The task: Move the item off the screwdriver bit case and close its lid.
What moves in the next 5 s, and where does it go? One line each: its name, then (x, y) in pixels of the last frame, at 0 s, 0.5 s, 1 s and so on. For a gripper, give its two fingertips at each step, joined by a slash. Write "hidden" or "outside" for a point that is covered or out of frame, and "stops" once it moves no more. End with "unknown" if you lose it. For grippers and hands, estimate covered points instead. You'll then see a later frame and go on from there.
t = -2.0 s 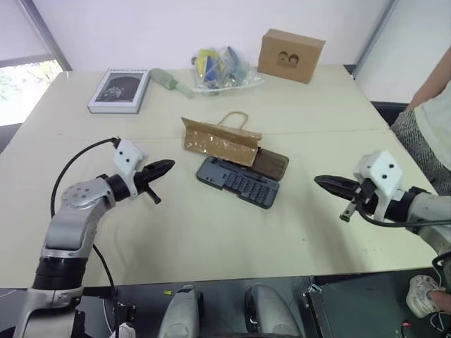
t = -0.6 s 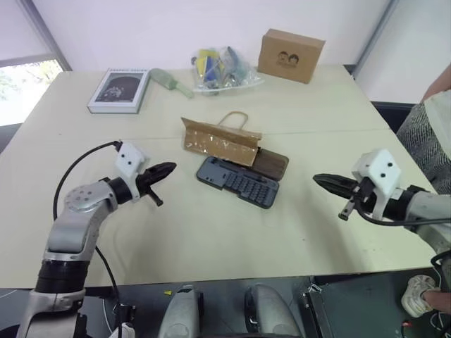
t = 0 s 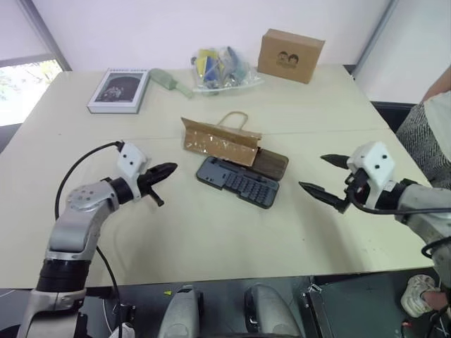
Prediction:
brown paper bag: (221, 141) (216, 141) (216, 141) (216, 141) (221, 130) (265, 128) (309, 126) (327, 126) stops
left gripper: (178, 165)/(177, 166) (181, 160)/(180, 161) (180, 160)/(179, 162) (180, 162)/(179, 163) (180, 163)/(180, 164) (185, 164)/(184, 165) stops
right gripper: (299, 182)/(320, 157) (256, 156)/(273, 129) (238, 150)/(254, 126) (242, 146)/(252, 132) (247, 141)/(249, 139) (283, 143)/(285, 142) (320, 146)/(322, 145) (324, 149)/(328, 144) (299, 152)/(309, 137) (273, 156)/(290, 130) (267, 163)/(278, 144)

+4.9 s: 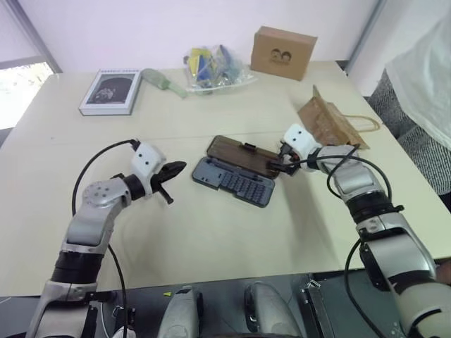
screwdriver bit case: (238, 171) (237, 158) (230, 172) (215, 188) (209, 196) (209, 196) (211, 198) (213, 199) stops
left gripper: (187, 163)/(186, 165) (184, 163)/(183, 165) (183, 160)/(182, 161) (183, 158)/(182, 159) (182, 157)/(181, 159) (184, 158)/(183, 160) (184, 158)/(184, 160) (181, 160)/(180, 162) (191, 181)/(190, 183) (188, 206)/(187, 208) (190, 211)/(189, 213)
right gripper: (266, 165)/(280, 142) (271, 156)/(273, 154) (266, 158)/(267, 156) (241, 157)/(242, 156) (230, 160)/(231, 159) (229, 161)/(230, 159) (241, 163)/(240, 137) (252, 161)/(264, 130) (243, 165)/(257, 135) (238, 170)/(249, 141) (234, 175)/(244, 148)

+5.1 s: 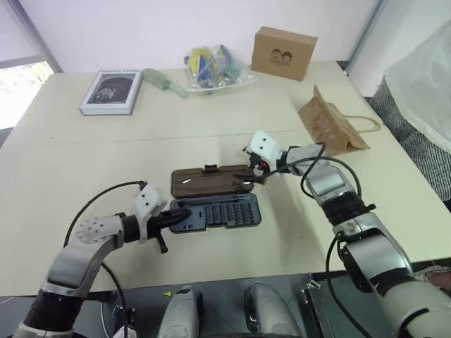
screwdriver bit case: (215, 199) (215, 199) (210, 196) (209, 194) (208, 192) (212, 192) (211, 192) (209, 194) stops
left gripper: (191, 211)/(190, 213) (192, 211)/(192, 213) (190, 211)/(190, 213) (191, 211)/(191, 213) (193, 210)/(192, 212) (197, 208)/(196, 211) (197, 206)/(197, 208) (200, 204)/(199, 206) (211, 192)/(210, 194) (194, 144)/(194, 147) (166, 145)/(166, 147)
right gripper: (233, 175)/(242, 149) (231, 176)/(240, 152) (235, 164)/(236, 162) (235, 161)/(236, 159) (235, 158)/(235, 156) (243, 161)/(244, 158) (242, 163)/(242, 161) (239, 164)/(239, 162) stops

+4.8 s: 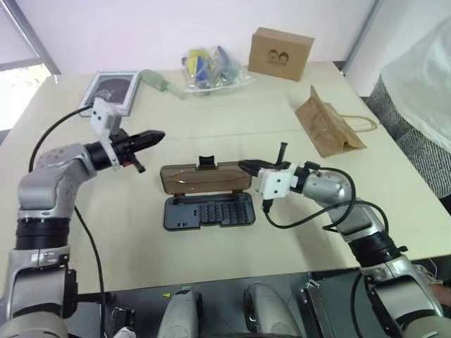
screwdriver bit case: (208, 195) (208, 195) (208, 195) (208, 196) (210, 198) (211, 198) (210, 200) (210, 204) (211, 209) stops
left gripper: (165, 133)/(164, 135) (169, 163)/(168, 165) (176, 173)/(175, 175) (182, 171)/(181, 174) (184, 171)/(183, 173) (186, 170)/(185, 172) (189, 168)/(188, 170) (187, 172)/(186, 174) (183, 177)/(183, 179) (188, 178)/(187, 181) (201, 168)/(200, 170)
right gripper: (237, 164)/(238, 162) (237, 164)/(238, 162) (237, 164)/(238, 162) (237, 164)/(238, 162) (237, 178)/(241, 161) (246, 194)/(255, 161) (290, 197)/(299, 162) (289, 190)/(301, 158) (276, 180)/(293, 153) (262, 176)/(272, 162) (236, 196)/(237, 194)

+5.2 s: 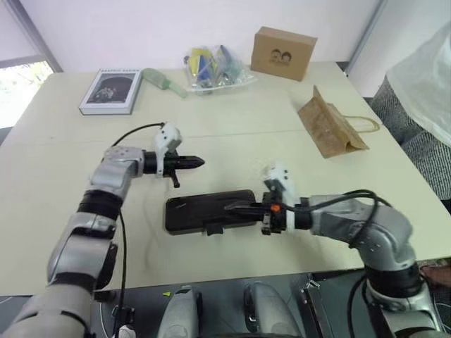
brown paper bag: (330, 127) (330, 127) (327, 127) (323, 127) (319, 127) stops
left gripper: (205, 161)/(204, 163) (211, 175)/(211, 177) (216, 179)/(215, 181) (221, 184)/(221, 186) (220, 186)/(219, 187) (221, 184)/(220, 186) (217, 189)/(216, 191) (216, 189)/(215, 191) stops
right gripper: (224, 209)/(225, 206) (211, 232)/(211, 229) (211, 233)/(211, 231) (209, 233)/(209, 230) (207, 232)/(207, 229) (204, 234)/(204, 231) (207, 232)/(207, 229) (208, 230)/(209, 228) stops

